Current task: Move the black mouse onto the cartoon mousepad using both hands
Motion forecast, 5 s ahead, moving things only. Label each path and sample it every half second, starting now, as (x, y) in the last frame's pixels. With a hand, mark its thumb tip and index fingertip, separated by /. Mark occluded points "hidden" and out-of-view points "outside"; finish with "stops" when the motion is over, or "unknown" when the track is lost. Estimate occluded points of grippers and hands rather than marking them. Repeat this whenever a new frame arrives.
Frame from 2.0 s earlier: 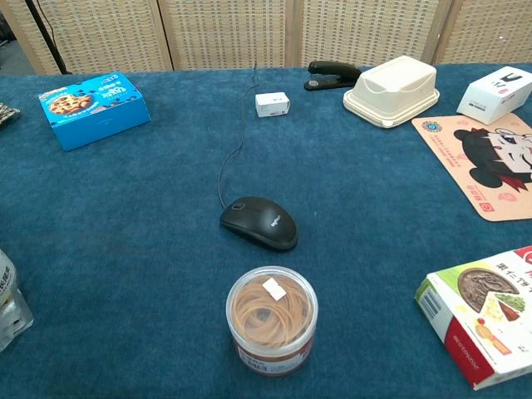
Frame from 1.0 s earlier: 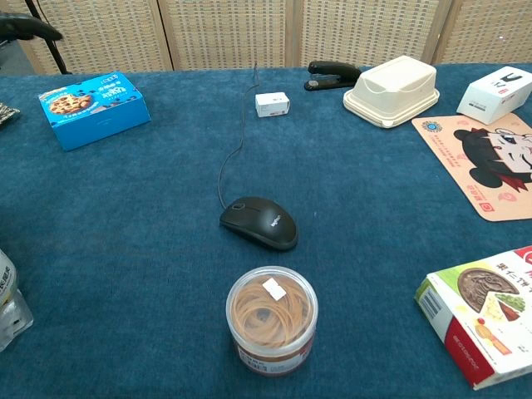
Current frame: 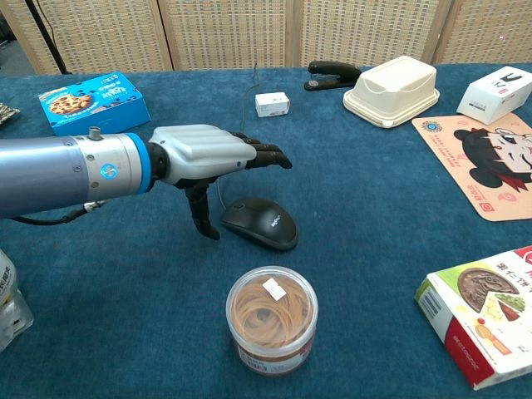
black wired mouse: (259, 223) (259, 223) (258, 219) (265, 192) (322, 147) (365, 157) (375, 178) stops
left robot hand: (217, 238)/(290, 166) (242, 254)/(313, 189) (245, 244)/(286, 207) (251, 216)/(289, 180) (305, 166)/(346, 134) (345, 170)/(396, 137) (337, 165)/(421, 101) (278, 101)/(354, 11) outside outside outside
right robot hand: outside outside outside outside outside outside outside outside outside (487, 148)/(460, 62) (392, 165)/(374, 86)

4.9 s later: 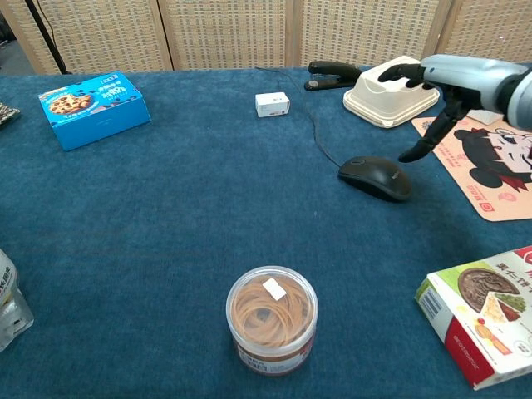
black wired mouse: (375, 178) (375, 178) (375, 178) (375, 178) (382, 161) (466, 105) (488, 130) (499, 150) (494, 150) stops
right robot hand: (400, 160)/(380, 79) (362, 188)/(349, 114) (360, 195)/(350, 121) (363, 192)/(357, 151) (369, 174)/(367, 143) (447, 114)/(455, 83) (470, 136)/(479, 109) (483, 154)/(490, 123) (476, 151)/(485, 101) (499, 146)/(501, 64) outside

